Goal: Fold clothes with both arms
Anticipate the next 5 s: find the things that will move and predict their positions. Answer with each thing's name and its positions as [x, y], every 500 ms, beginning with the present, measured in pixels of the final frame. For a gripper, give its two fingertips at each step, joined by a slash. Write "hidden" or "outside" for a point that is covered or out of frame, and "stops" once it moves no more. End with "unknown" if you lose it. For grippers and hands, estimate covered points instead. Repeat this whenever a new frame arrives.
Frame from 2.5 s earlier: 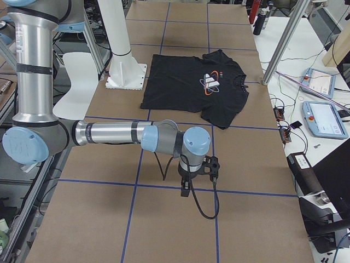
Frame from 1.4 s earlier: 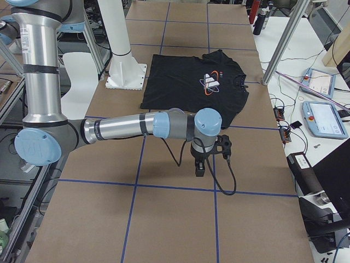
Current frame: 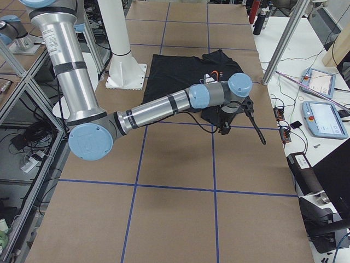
robot's left gripper: outside outside/[216, 3] [225, 17]/[219, 21] [225, 30]/[221, 33] [223, 40]/[221, 43] [224, 41]/[223, 45] stops
robot's right gripper: [216, 115]/[220, 132] [223, 109]/[227, 126] [232, 112]/[236, 128] [234, 112]/[239, 126] [230, 110]/[233, 124] [226, 114]/[229, 127] [224, 121]/[227, 132] [223, 123]/[225, 132] [224, 126]/[224, 126] [226, 111]/[226, 111] [227, 93]/[227, 93]

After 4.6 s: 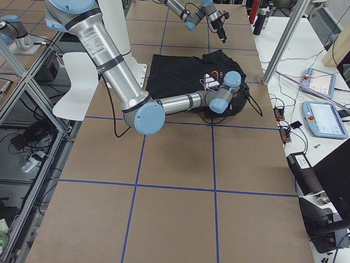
robot's left gripper: [226, 40]/[224, 43] [226, 40]/[224, 43] [226, 40]/[224, 43] [225, 41]/[224, 45] [223, 44]/[223, 48] [222, 47]/[222, 50] [222, 49]/[221, 51] [221, 50]/[221, 51] [221, 49]/[221, 50] [222, 50]/[222, 50] [226, 60]/[226, 60]
robot's right gripper: [227, 105]/[227, 106] [227, 90]/[227, 90] [229, 87]/[229, 87] [229, 82]/[229, 87] [229, 75]/[230, 86] [231, 74]/[231, 85] [231, 74]/[231, 86] [233, 73]/[232, 86] [233, 74]/[233, 86] [232, 76]/[232, 88] [231, 78]/[230, 91]

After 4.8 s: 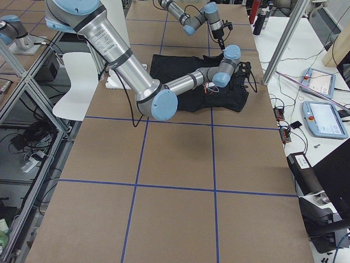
robot's left gripper: [224, 54]/[224, 54] [226, 64]/[226, 64] [226, 68]/[226, 68] [227, 69]/[227, 69] [230, 68]/[230, 68] [231, 66]/[232, 68] [223, 59]/[224, 60] [207, 47]/[207, 48] [195, 36]/[194, 37] [193, 34]/[193, 34] [193, 33]/[193, 32]
robot's right gripper: [231, 77]/[231, 89] [231, 80]/[230, 93] [231, 82]/[230, 94] [231, 83]/[230, 95] [231, 83]/[230, 95] [230, 83]/[230, 96] [222, 85]/[221, 98] [201, 86]/[198, 99] [175, 86]/[171, 98] [156, 90]/[153, 101] [148, 97]/[145, 108]

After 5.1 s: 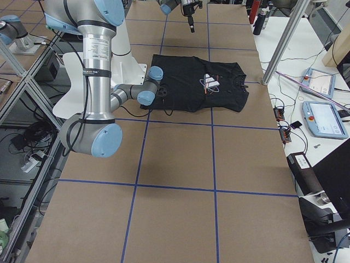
robot's left gripper: [193, 33]/[193, 32] [193, 33]/[192, 32] [193, 33]/[192, 32] [193, 33]/[193, 33] [193, 33]/[193, 33] [193, 33]/[193, 33] [193, 33]/[193, 32] [193, 33]/[193, 32] [190, 33]/[190, 33] [176, 39]/[177, 40] [162, 49]/[164, 50]
robot's right gripper: [147, 97]/[144, 108] [144, 98]/[141, 109] [144, 100]/[141, 109] [143, 102]/[141, 108] [143, 103]/[141, 110] [143, 104]/[141, 110] [142, 105]/[142, 108] [143, 104]/[143, 105] [146, 100]/[146, 101] [148, 97]/[148, 97] [149, 93]/[149, 94]

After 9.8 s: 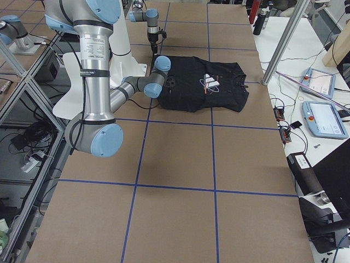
black T-shirt: [197, 84] [197, 83] [196, 83] [187, 80] [174, 77] [165, 74] [168, 75] [175, 76] [176, 76] [179, 76] [181, 76]
robot's left gripper: [154, 57]/[155, 59] [154, 57]/[154, 57] [153, 55]/[153, 55] [150, 46]/[150, 46] [137, 34]/[137, 34] [125, 24]/[125, 24] [134, 27]/[134, 27] [155, 27]/[155, 27] [174, 34]/[174, 34] [189, 37]/[189, 37] [197, 41]/[197, 41]
robot's right gripper: [153, 91]/[153, 92] [154, 91]/[154, 92] [154, 91]/[154, 92] [149, 86]/[149, 87] [132, 84]/[132, 84] [123, 78]/[122, 78] [134, 80]/[134, 80] [155, 80]/[155, 81] [177, 85]/[177, 86] [192, 86]/[192, 87] [201, 90]/[200, 90]

